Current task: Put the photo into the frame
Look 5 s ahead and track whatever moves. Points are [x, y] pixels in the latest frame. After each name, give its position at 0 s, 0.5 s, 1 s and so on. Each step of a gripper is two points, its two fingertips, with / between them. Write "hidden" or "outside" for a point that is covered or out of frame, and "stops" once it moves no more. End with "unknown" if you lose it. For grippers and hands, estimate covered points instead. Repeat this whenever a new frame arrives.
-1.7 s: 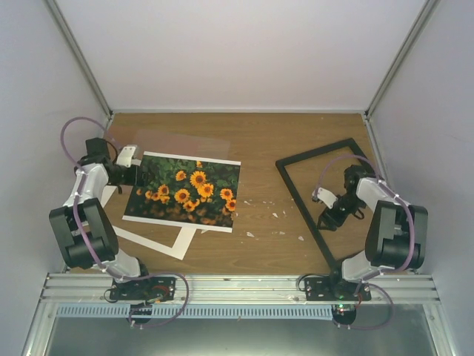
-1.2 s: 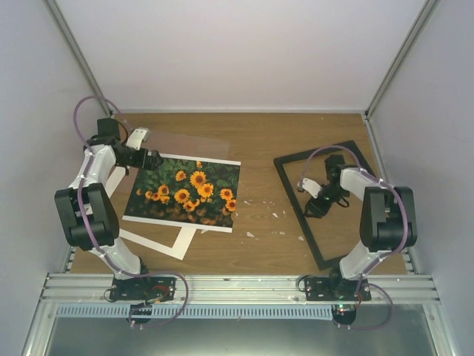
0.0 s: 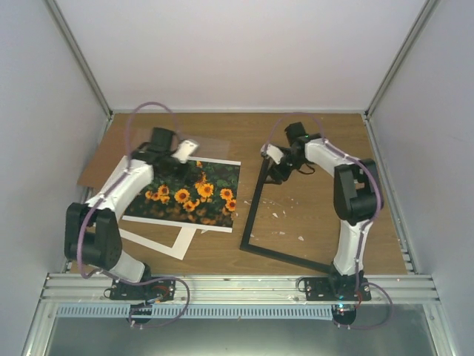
black picture frame: [301, 206] [301, 206] [301, 206] [301, 204] [301, 200] [300, 193] [295, 193] [295, 193] [295, 192] [297, 187] [298, 181]
robot's left gripper: [182, 164]/[202, 176] [238, 174]/[258, 186] [250, 174]/[265, 183] [256, 175]/[266, 179] [263, 168]/[269, 170] [277, 127]/[283, 130] [277, 90]/[291, 101] [247, 155]/[262, 164] [248, 162]/[260, 168] [253, 164]/[263, 170] [259, 164]/[264, 166]
robot's right gripper: [264, 181]/[271, 172] [319, 173]/[334, 166] [343, 176]/[361, 176] [350, 178]/[369, 181] [354, 172]/[374, 175] [367, 133]/[391, 129] [359, 128]/[383, 117] [345, 176]/[367, 168] [339, 188]/[361, 178] [341, 186]/[363, 176] [342, 181]/[365, 171]

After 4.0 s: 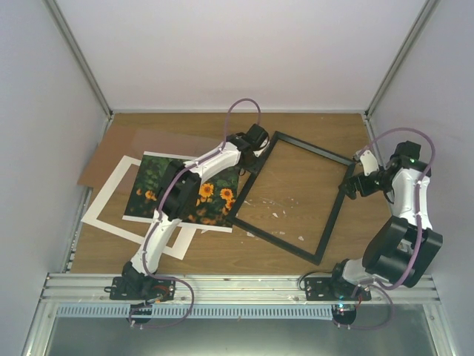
black picture frame: [295, 193] [297, 187] [298, 182] [301, 176] [309, 168] [308, 156] [309, 148] [325, 112] [319, 116] [312, 137] [312, 149]
robot's left gripper: [247, 162]/[259, 169] [253, 165]/[263, 170] [258, 165]/[263, 167] [279, 128]/[284, 132] [294, 115]/[298, 121] [300, 106]/[303, 113] [301, 105]/[304, 112] [269, 57]/[291, 80] [226, 58]/[253, 75] [253, 106]/[253, 138] [266, 154]/[254, 182]
robot's right gripper: [339, 188]/[361, 179] [341, 186]/[363, 177] [342, 182]/[364, 173] [354, 148]/[381, 136] [360, 123]/[391, 107] [358, 109]/[383, 95] [359, 93]/[366, 88] [386, 64]/[396, 59] [368, 63]/[378, 58] [343, 103]/[352, 98] [333, 122]/[341, 116]

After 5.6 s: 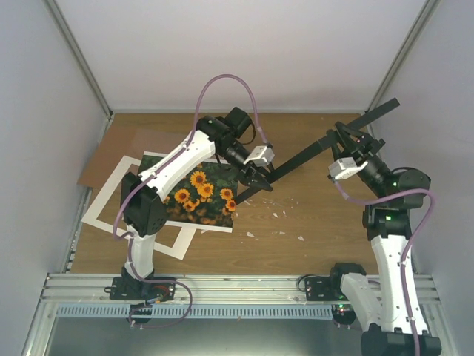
black picture frame: [316, 152] [311, 147] [297, 134] [295, 142] [296, 173] [304, 187] [309, 193] [309, 193] [307, 192] [299, 185] [293, 185]
robot's left gripper: [278, 180]/[271, 190] [278, 178]/[275, 185] [277, 159]/[276, 166] [281, 166]/[281, 174] [275, 198]/[272, 205] [266, 218]/[260, 223] [272, 169]/[262, 190] [248, 182]/[249, 190] [247, 183]/[249, 188] [245, 160]/[249, 167] [239, 159]/[244, 168]
robot's right gripper: [329, 129]/[336, 124] [328, 137]/[345, 122] [340, 145]/[367, 122] [371, 119]/[408, 114] [368, 126]/[402, 126] [353, 152]/[378, 152] [350, 166]/[370, 166] [350, 178]/[367, 181] [343, 191]/[357, 193] [333, 206]/[346, 207] [339, 192]/[352, 193]

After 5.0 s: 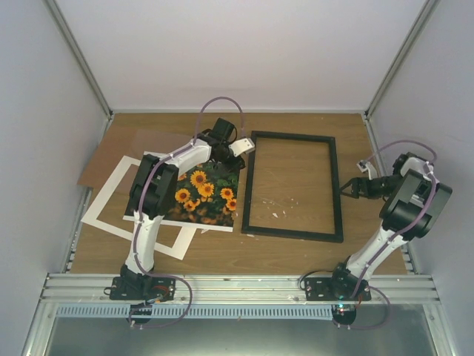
robot's left gripper: [239, 159]/[244, 168] [237, 176]/[242, 184] [234, 170]/[239, 179] [231, 168]/[237, 177] [222, 165]/[229, 173] [181, 144]/[196, 153] [157, 151]/[172, 158] [158, 179]/[172, 185] [163, 182]/[177, 189] [147, 160]/[164, 163] [124, 147]/[143, 147]
robot's right gripper: [339, 192]/[352, 193] [324, 189]/[334, 190] [319, 183]/[332, 184] [327, 175]/[344, 176] [318, 177]/[334, 178] [319, 152]/[336, 150] [269, 147]/[281, 138] [240, 149]/[251, 138] [223, 151]/[233, 141] [206, 163]/[215, 153] [209, 145]/[228, 141]

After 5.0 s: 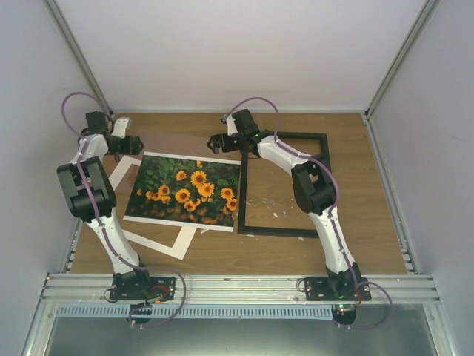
sunflower photo: [184, 191] [184, 191] [184, 191] [184, 191] [185, 191] [186, 191] [185, 192] [184, 194] [184, 197] [186, 201] [187, 202]
robot's left gripper: [126, 146]/[144, 146] [117, 163]/[133, 158] [113, 181]/[129, 174] [113, 185]/[129, 178] [110, 183]/[126, 176] [114, 182]/[129, 176] [133, 177]/[145, 173] [127, 179]/[141, 174] [131, 184]/[144, 181] [152, 192]/[162, 193] [173, 201]/[182, 208]
robot's right gripper: [209, 145]/[228, 141] [207, 152]/[222, 148] [212, 156]/[232, 151] [209, 156]/[228, 152] [208, 156]/[226, 153] [207, 156]/[224, 154] [206, 157]/[220, 157] [208, 161]/[221, 159] [216, 177]/[225, 172] [225, 176]/[234, 171] [228, 166]/[239, 160]

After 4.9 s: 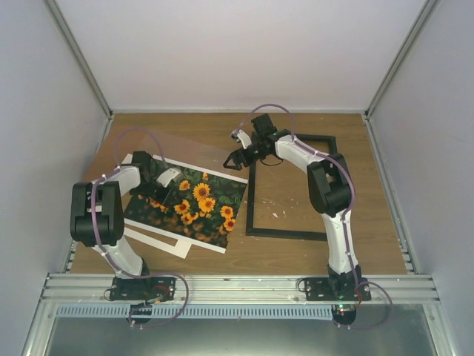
black picture frame: [295, 186] [295, 186] [295, 186] [309, 187] stops
sunflower photo: [187, 202] [187, 202] [187, 202] [187, 202] [208, 198] [210, 197] [210, 197] [207, 197] [204, 195] [202, 195] [199, 197]
clear plastic sheet: [181, 174] [181, 174] [181, 174] [181, 174] [181, 174] [181, 174] [181, 174] [178, 174] [173, 174] [171, 173] [170, 171]
robot's left gripper: [173, 198]/[181, 203] [143, 176]/[158, 181] [109, 180]/[128, 190] [109, 185]/[126, 198] [143, 186]/[156, 202] [107, 176]/[127, 177] [102, 180]/[121, 177] [102, 181]/[119, 176] [110, 183]/[123, 179] [121, 182]/[132, 177] [122, 182]/[133, 177]
robot's right gripper: [225, 166]/[235, 160] [230, 165]/[238, 158] [236, 179]/[241, 172] [249, 177]/[255, 170] [238, 160]/[246, 153] [227, 167]/[240, 161] [221, 159]/[239, 159] [208, 156]/[225, 158] [204, 156]/[220, 158] [203, 155]/[218, 158] [199, 155]/[210, 161]

